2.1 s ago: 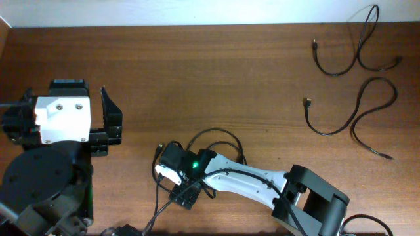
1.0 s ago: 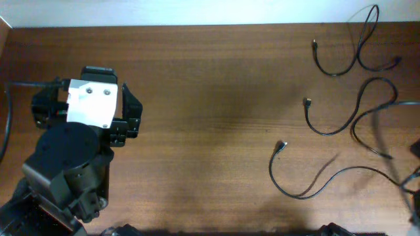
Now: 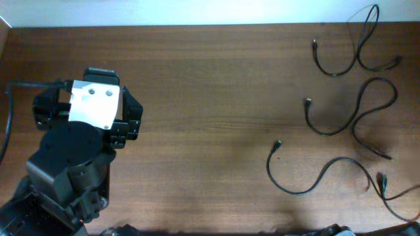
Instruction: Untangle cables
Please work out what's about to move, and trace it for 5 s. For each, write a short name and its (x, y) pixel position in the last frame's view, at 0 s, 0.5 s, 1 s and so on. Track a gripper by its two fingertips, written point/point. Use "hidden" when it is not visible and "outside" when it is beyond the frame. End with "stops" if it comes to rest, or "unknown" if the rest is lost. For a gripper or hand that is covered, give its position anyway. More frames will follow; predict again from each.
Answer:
black cable: (346, 180) (343, 178) (341, 176) (340, 175) (340, 175) (340, 175) (339, 174) (361, 181) (374, 187) stops
robot's left gripper: (66, 81)/(125, 88) (66, 82)/(125, 88) (66, 82)/(125, 89) (72, 80)/(130, 89) (73, 80)/(130, 89) (73, 80)/(131, 89) (73, 80)/(131, 89) (73, 80)/(131, 89) (74, 81)/(131, 90) (81, 80)/(137, 91) (100, 55)/(155, 63)
robot's right gripper: outside outside outside (296, 122)/(326, 128) (255, 194)/(285, 189) (252, 176)/(281, 180) (253, 164)/(254, 164) (310, 144)/(311, 144) outside (419, 159)/(419, 171) (291, 96)/(324, 87)

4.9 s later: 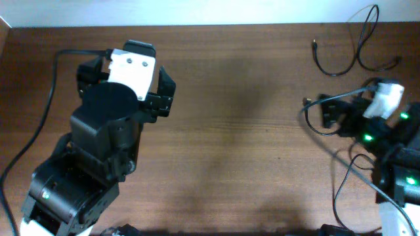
robot's left gripper: (106, 58)/(159, 68) (86, 55)/(145, 59) (86, 55)/(145, 59) (86, 55)/(145, 59) (86, 55)/(145, 59) (86, 55)/(145, 59) (87, 56)/(145, 61) (74, 88)/(129, 87) (120, 126)/(158, 129) (110, 138)/(146, 137) (117, 144)/(151, 144)
robot's right gripper: (317, 96)/(348, 97) (247, 96)/(280, 73) (256, 101)/(290, 80) (256, 90)/(292, 68) (312, 126)/(356, 119) (305, 145)/(341, 139) stops

